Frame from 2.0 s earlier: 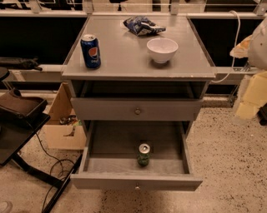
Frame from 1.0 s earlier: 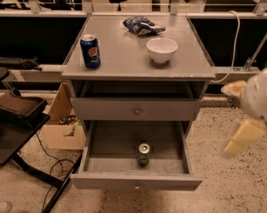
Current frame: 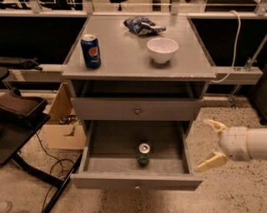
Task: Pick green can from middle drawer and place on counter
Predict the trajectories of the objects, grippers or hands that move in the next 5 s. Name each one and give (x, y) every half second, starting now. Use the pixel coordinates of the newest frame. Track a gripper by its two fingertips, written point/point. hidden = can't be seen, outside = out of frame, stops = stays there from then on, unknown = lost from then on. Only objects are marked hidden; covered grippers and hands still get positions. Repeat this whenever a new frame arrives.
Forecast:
green can: (144, 155) (144, 155) (144, 155) (144, 155) (144, 155) (144, 155) (144, 155) (145, 154) (146, 152) (146, 148) (143, 127)
robot gripper: (204, 121)/(196, 170) (200, 122)/(191, 167) (194, 122)/(184, 166) (179, 122)/(169, 162) (164, 129)/(156, 166) (152, 134)/(146, 165) (140, 139)/(136, 165) (139, 140)/(136, 160) (139, 141)/(136, 154) (137, 134)/(135, 149) (131, 110)/(129, 127)

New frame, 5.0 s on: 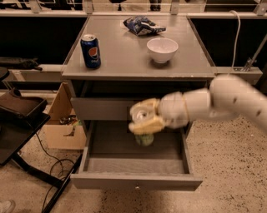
green can: (143, 127) (144, 83) (144, 39) (149, 24) (149, 23) (144, 17) (139, 15) (131, 22) (126, 24) (122, 25) (120, 29)
robot gripper: (131, 110)/(129, 127) (130, 63)/(127, 78) (129, 17)/(124, 28) (134, 0)/(128, 6) (133, 0)/(128, 5) (131, 0)/(127, 0) (130, 0)/(126, 0) (122, 4)/(118, 9) (118, 7)/(114, 12) (116, 9)/(112, 13) (114, 13)/(110, 17)

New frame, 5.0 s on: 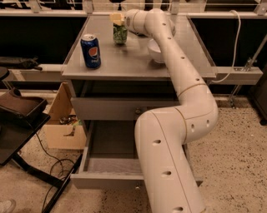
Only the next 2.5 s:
robot gripper: (114, 13)/(110, 17) (113, 14)/(109, 18) (112, 14)/(108, 18) (115, 9)/(104, 17) (118, 4)/(106, 10) outside

